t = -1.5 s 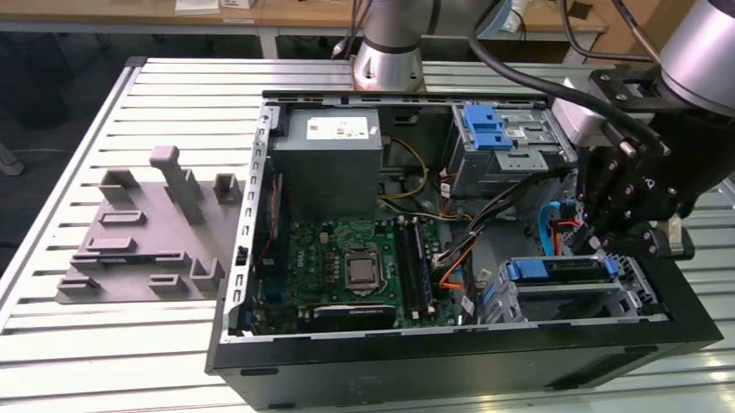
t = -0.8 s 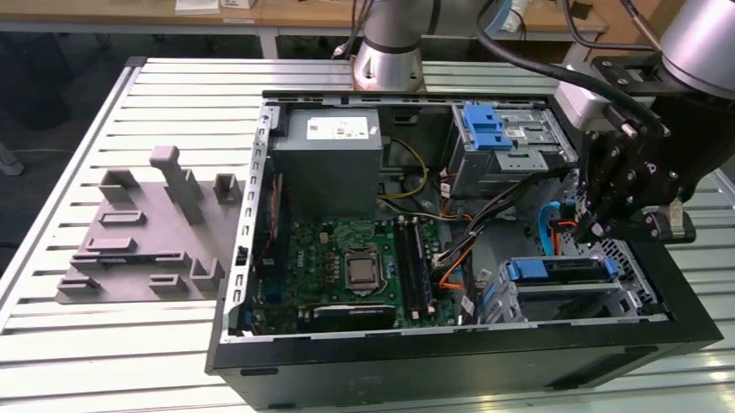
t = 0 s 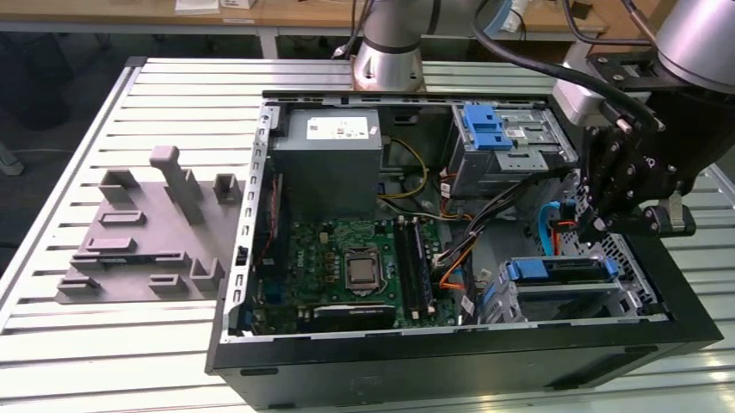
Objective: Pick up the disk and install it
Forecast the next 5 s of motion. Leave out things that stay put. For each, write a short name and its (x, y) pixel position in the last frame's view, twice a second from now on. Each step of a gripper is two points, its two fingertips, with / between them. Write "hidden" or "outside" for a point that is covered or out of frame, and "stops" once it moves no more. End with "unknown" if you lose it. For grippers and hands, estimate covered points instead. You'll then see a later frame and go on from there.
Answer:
gripper: (587, 232)/(587, 233) (586, 232)/(587, 233) (584, 228)/(588, 236) (584, 225)/(591, 238) (583, 226)/(590, 239) (584, 227)/(590, 240) (584, 228)/(590, 240) (586, 231)/(588, 236) (586, 232)/(588, 236) (581, 233)/(584, 238) (581, 245)/(584, 250)

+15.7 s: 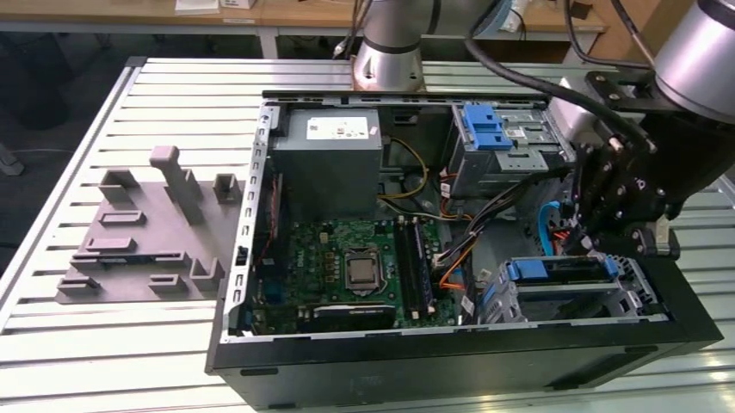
gripper: (574, 250)/(574, 250) (580, 239)/(580, 239) (583, 229)/(584, 230) (581, 223)/(581, 223) (575, 213)/(575, 214) (572, 204)/(572, 204) (571, 202)/(571, 202) (567, 196)/(569, 202) (564, 197)/(567, 204) (561, 199)/(566, 210) (559, 204)/(565, 215)

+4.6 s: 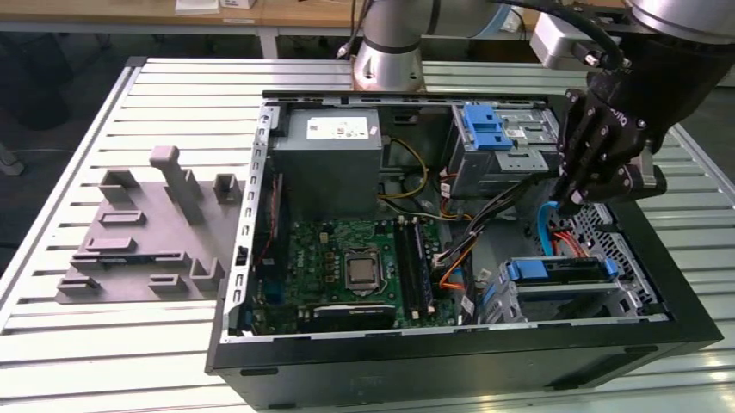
gripper: (560, 200)/(566, 211) (559, 205)/(564, 216) (559, 211)/(562, 216) (555, 203)/(557, 208) (554, 207)/(556, 212) (556, 221)/(558, 226) (559, 229)/(561, 234) (556, 223)/(557, 228) (557, 230)/(559, 235) (559, 238)/(561, 244) (559, 239)/(561, 245)

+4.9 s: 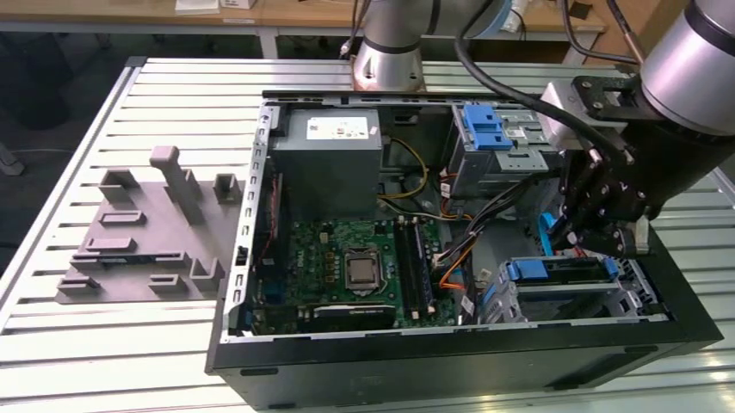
gripper: (559, 239)/(561, 244) (559, 244)/(561, 250) (560, 249)/(561, 254) (560, 251)/(562, 256) (562, 251)/(563, 257) (564, 252)/(566, 257) stops

